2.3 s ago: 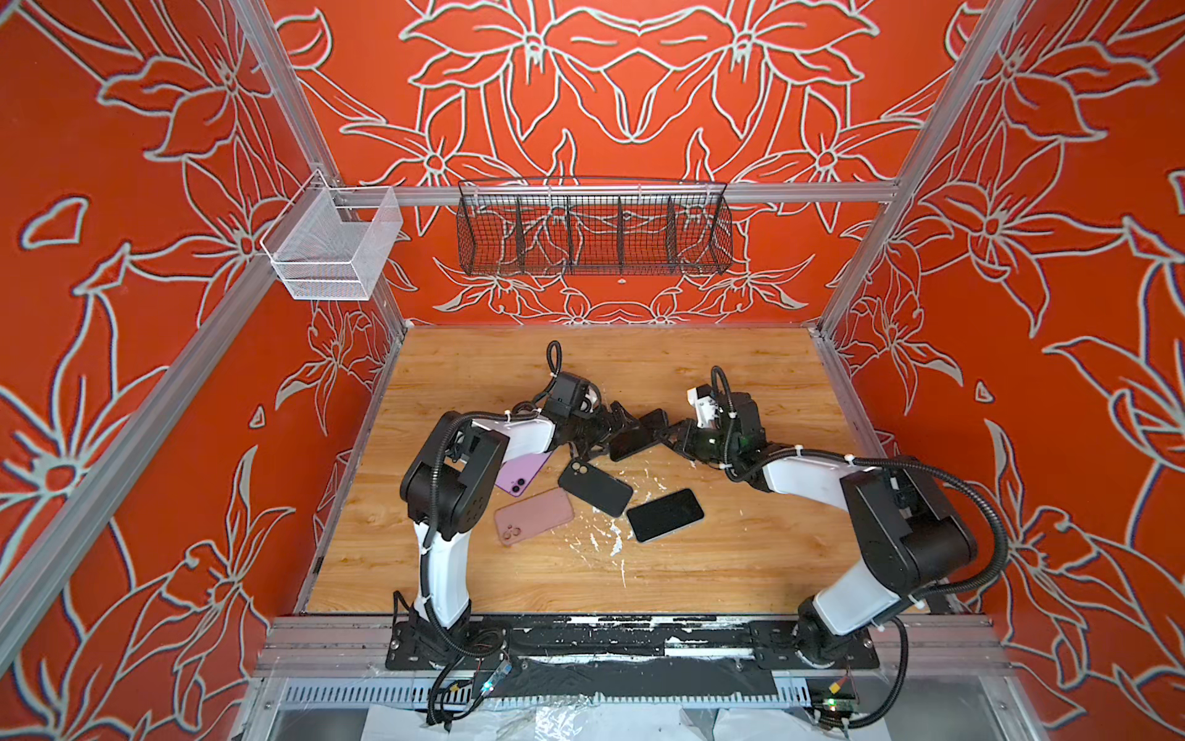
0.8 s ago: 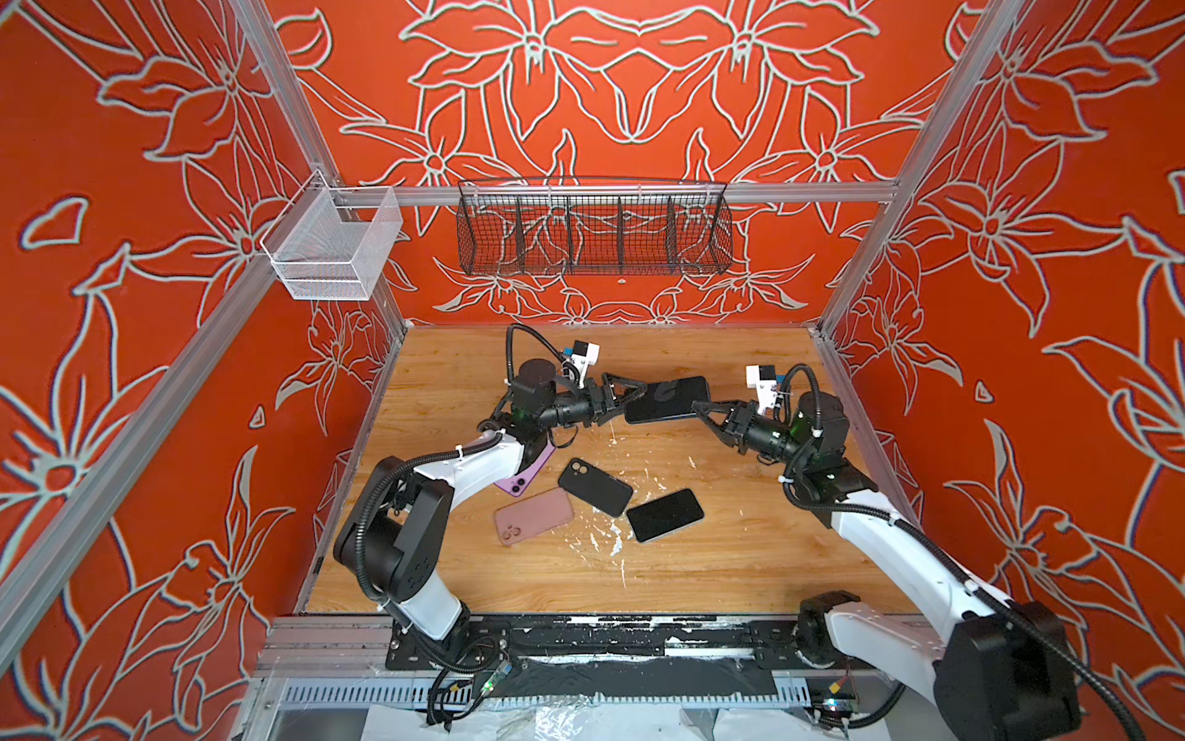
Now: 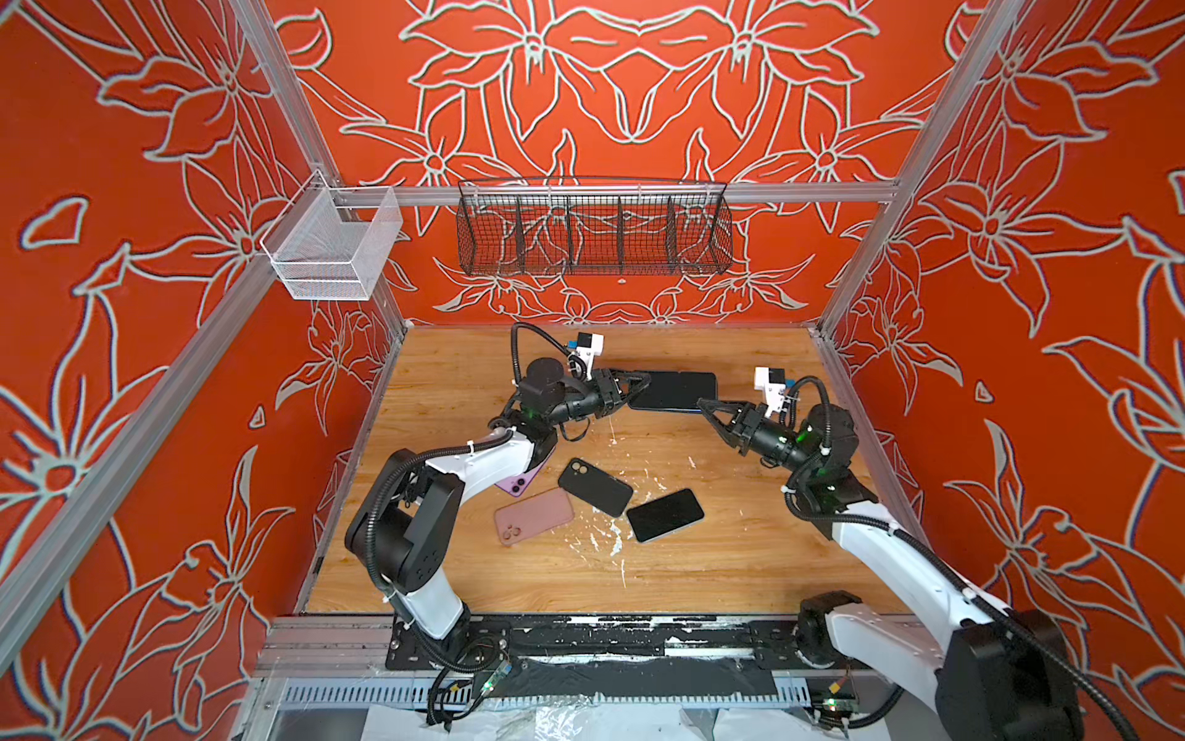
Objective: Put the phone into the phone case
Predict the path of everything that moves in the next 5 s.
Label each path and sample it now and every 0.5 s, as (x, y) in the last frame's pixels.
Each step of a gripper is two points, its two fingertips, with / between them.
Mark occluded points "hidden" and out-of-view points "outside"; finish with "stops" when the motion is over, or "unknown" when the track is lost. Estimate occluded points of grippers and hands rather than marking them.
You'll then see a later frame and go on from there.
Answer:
black phone: (672, 391) (674, 397) (676, 401) (678, 404) (679, 406) (680, 408) (682, 409) (684, 413) (686, 416) (687, 426) (687, 436)
robot's left gripper: (647, 383)/(650, 379) (652, 380)/(653, 379) (650, 388)/(651, 386) (649, 387)/(650, 386) (653, 389)/(654, 388) (657, 387)/(658, 386) (658, 392)/(659, 390) (659, 392)/(660, 391) (658, 392)/(659, 391) (668, 398)/(670, 398) (669, 404)/(670, 403)
robot's right gripper: (698, 404)/(698, 406) (699, 411)/(700, 418) (723, 383)/(724, 391) (721, 385)/(726, 395) (715, 386)/(716, 393) (712, 388)/(711, 392) (713, 396)/(714, 398) (710, 404)/(713, 409) (712, 406)/(714, 410) (714, 404)/(723, 405) (702, 413)/(704, 413)

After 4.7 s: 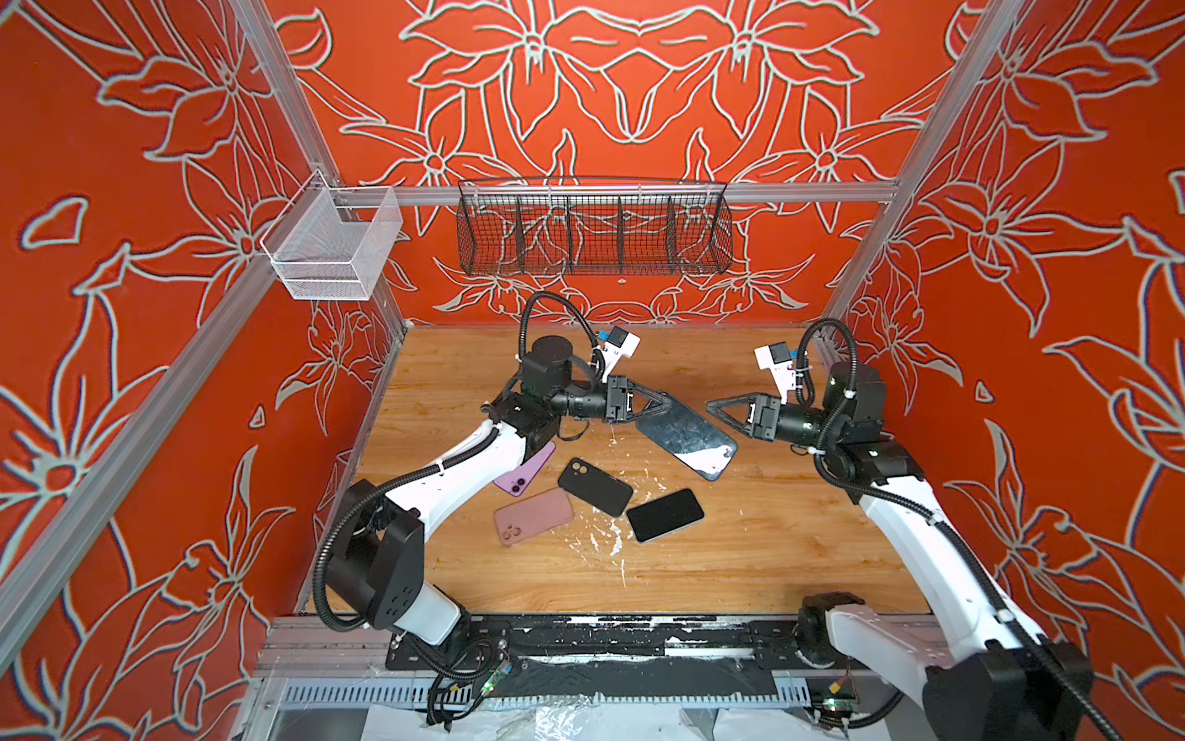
black phone: (687, 435) (687, 433) (685, 427) (680, 416) (683, 400) (683, 400) (684, 424) (678, 439) (678, 437) stops
robot's left gripper: (668, 405)/(669, 405) (670, 399)/(671, 399) (667, 393)/(670, 389) (662, 379)/(664, 372) (671, 380)/(672, 374) (672, 379)/(672, 377) (677, 410)/(678, 409) (672, 419)/(673, 418) (672, 417)/(673, 416) (672, 417)/(673, 416) (664, 405)/(666, 404)
robot's right gripper: (707, 407)/(712, 408) (699, 417)/(700, 417) (697, 413)/(697, 414) (692, 402)/(692, 404) (700, 391)/(701, 393) (697, 385)/(698, 387) (696, 378)/(701, 383) (692, 381)/(696, 385) (688, 386)/(690, 388) (687, 389)/(688, 390) (734, 398)/(749, 404)

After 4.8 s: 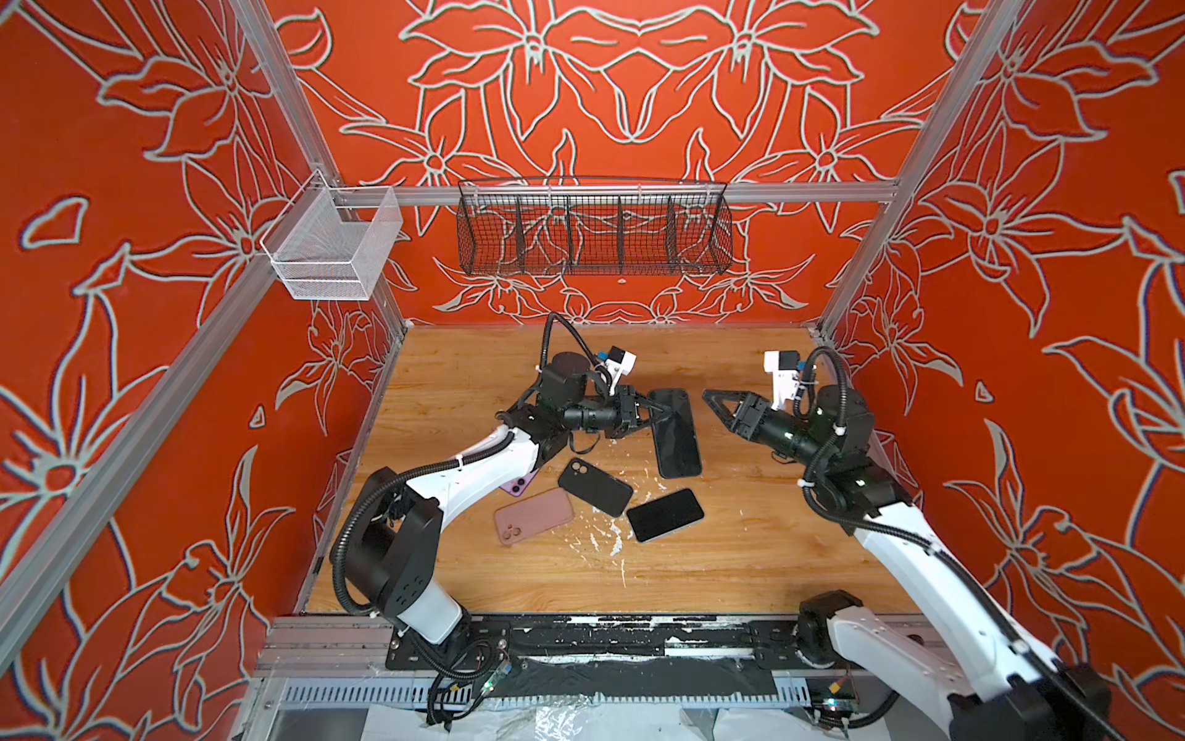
black phone: (674, 433) (670, 424) (689, 413) (686, 422) stops
robot's left gripper: (667, 414)/(669, 412) (664, 407)/(667, 406) (684, 396)/(687, 395) (681, 407)/(684, 405) (672, 409)/(679, 406) (663, 416)/(671, 412) (659, 427)/(672, 420) (666, 446)/(680, 438) (659, 449)/(676, 440) (610, 469)/(648, 459) (598, 528)/(635, 516)
robot's right gripper: (706, 393)/(716, 397) (776, 435)/(794, 446) (773, 454)/(793, 466) (774, 458)/(794, 470) (776, 463)/(796, 476) (777, 463)/(797, 476) (747, 460)/(774, 475) (732, 452)/(757, 466) (734, 456)/(760, 470) (714, 477)/(741, 489) (696, 485)/(726, 493)

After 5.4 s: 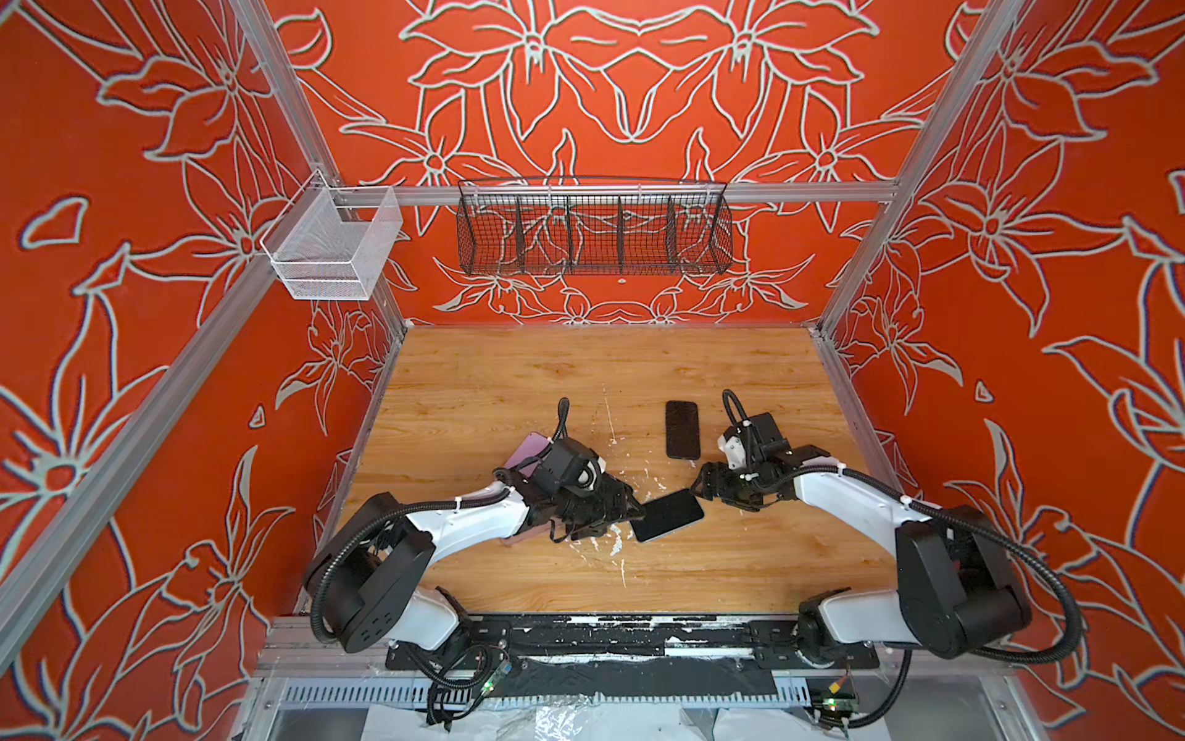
black phone with light edge: (665, 515) (665, 515) (665, 515) (666, 510) (665, 506) (663, 502) (668, 495) (663, 479) (645, 486) stops
robot's left gripper: (608, 529)/(643, 514) (619, 529)/(652, 513) (629, 528)/(660, 510) (634, 527)/(664, 508) (635, 527)/(664, 508) (635, 527)/(665, 509) (635, 524)/(666, 508) (608, 443)/(640, 437) (600, 462)/(631, 457) (617, 475)/(636, 469) (623, 471)/(634, 466)
robot's right gripper: (692, 491)/(721, 499) (680, 493)/(708, 501) (678, 502)/(705, 511) (679, 503)/(704, 512) (678, 491)/(697, 498) (681, 492)/(689, 495) (686, 489)/(688, 490) (688, 458)/(692, 459) (667, 471)/(669, 471) (661, 471)/(663, 472) (655, 461)/(656, 462)

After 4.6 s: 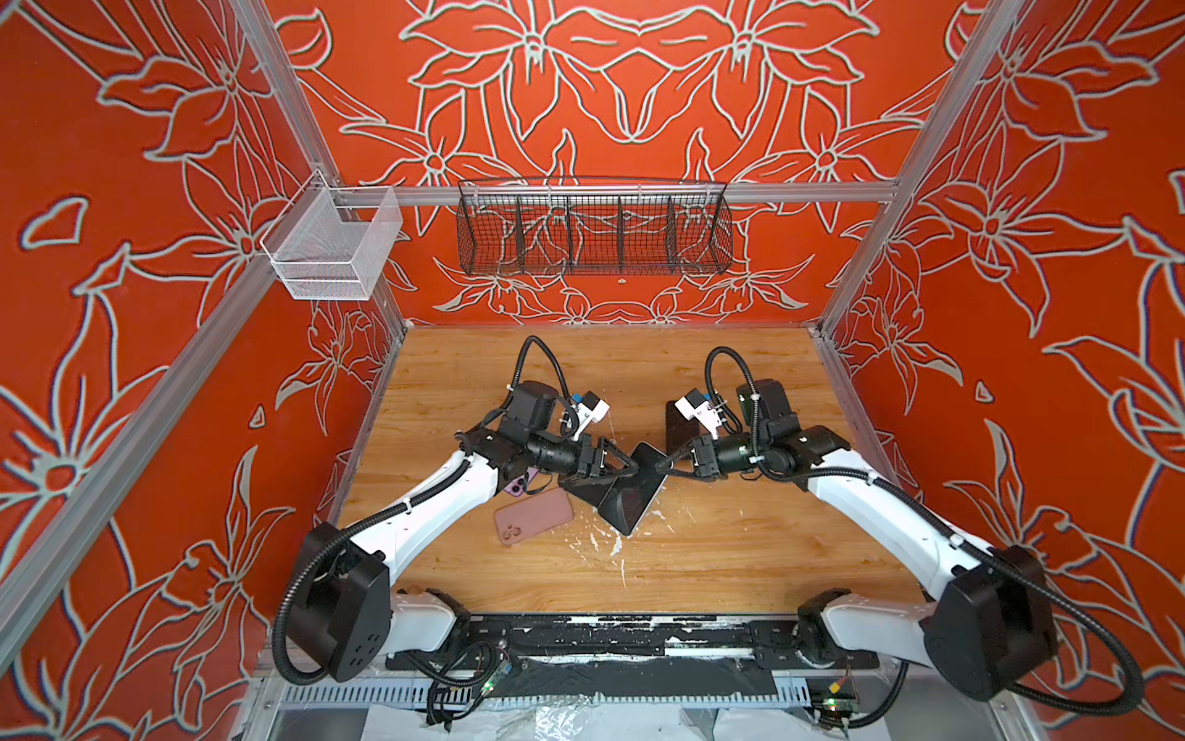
black phone with light edge: (635, 489) (639, 480) (643, 471) (646, 460) (649, 450) (647, 409) (661, 393) (665, 396) (670, 395) stops
robot's left gripper: (619, 475)/(636, 469) (627, 468)/(637, 464) (642, 474)/(648, 470) (644, 472)/(648, 470) (648, 459)/(650, 458) (645, 407)/(646, 405) (663, 396)/(665, 394) (668, 401)/(670, 399) (674, 399)/(675, 397) stops
robot's right gripper: (659, 468)/(660, 469) (657, 453)/(658, 454) (660, 436)/(660, 438) (659, 432)/(659, 433) (664, 414)/(666, 422) (705, 416)/(711, 429) (704, 429)/(703, 451) (693, 417)/(690, 433) (686, 411)/(683, 421) (684, 406)/(681, 412) (687, 403)/(685, 405)

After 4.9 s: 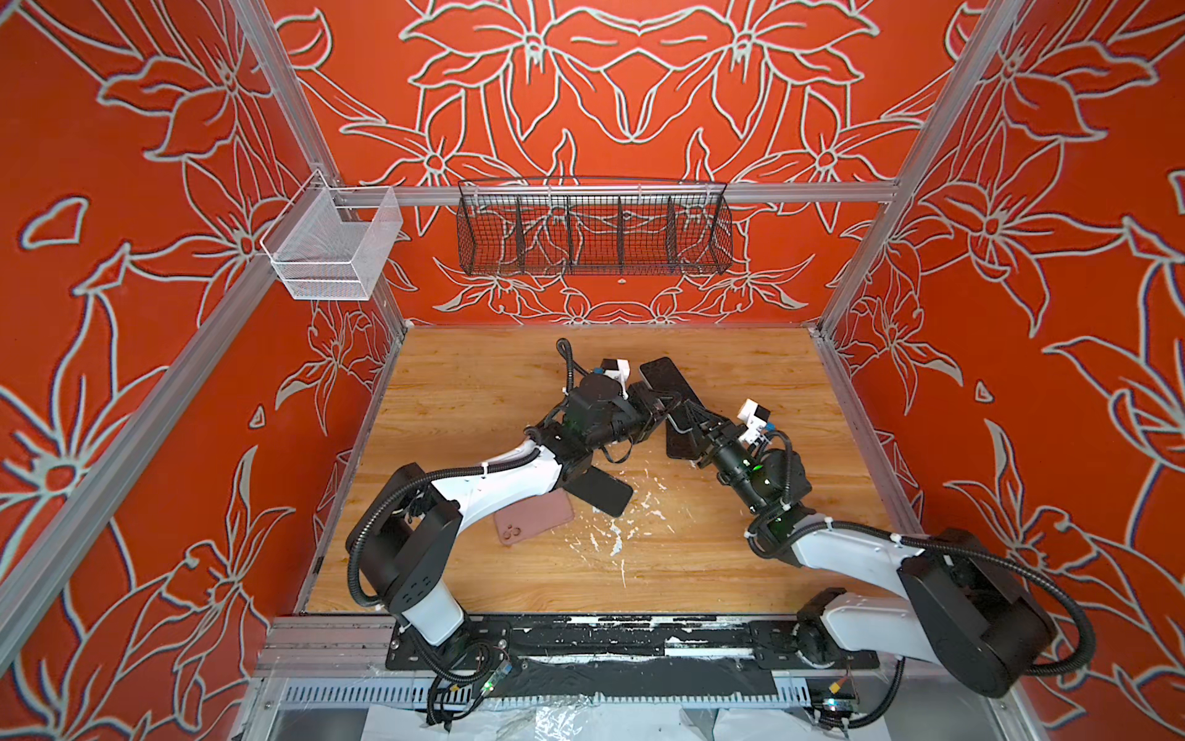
black phone with light edge: (672, 393) (698, 409) (696, 441) (695, 473) (693, 478) (692, 478) (691, 484) (689, 490) (672, 494) (642, 489) (632, 493)
black phone case: (594, 487) (594, 487) (594, 487) (594, 487) (594, 487) (600, 489) (614, 494) (629, 499) stops
robot's left gripper: (678, 400)/(679, 398) (666, 404)/(676, 391) (579, 419)/(610, 413) (562, 467)/(590, 468) (552, 474)/(572, 474) (565, 471)/(572, 471) (573, 473)/(574, 473) (595, 494)/(596, 493) (582, 480)/(610, 475) (571, 494)/(609, 477) (581, 501)/(613, 480)
robot's right gripper: (686, 403)/(685, 406) (710, 418)/(710, 420) (753, 452)/(754, 454) (712, 478)/(713, 480) (711, 479)/(712, 481) (709, 477)/(710, 479) (708, 477)/(709, 479) (707, 482)/(708, 484) (690, 488)/(692, 490) (651, 483)/(653, 484) (642, 489)/(644, 490)

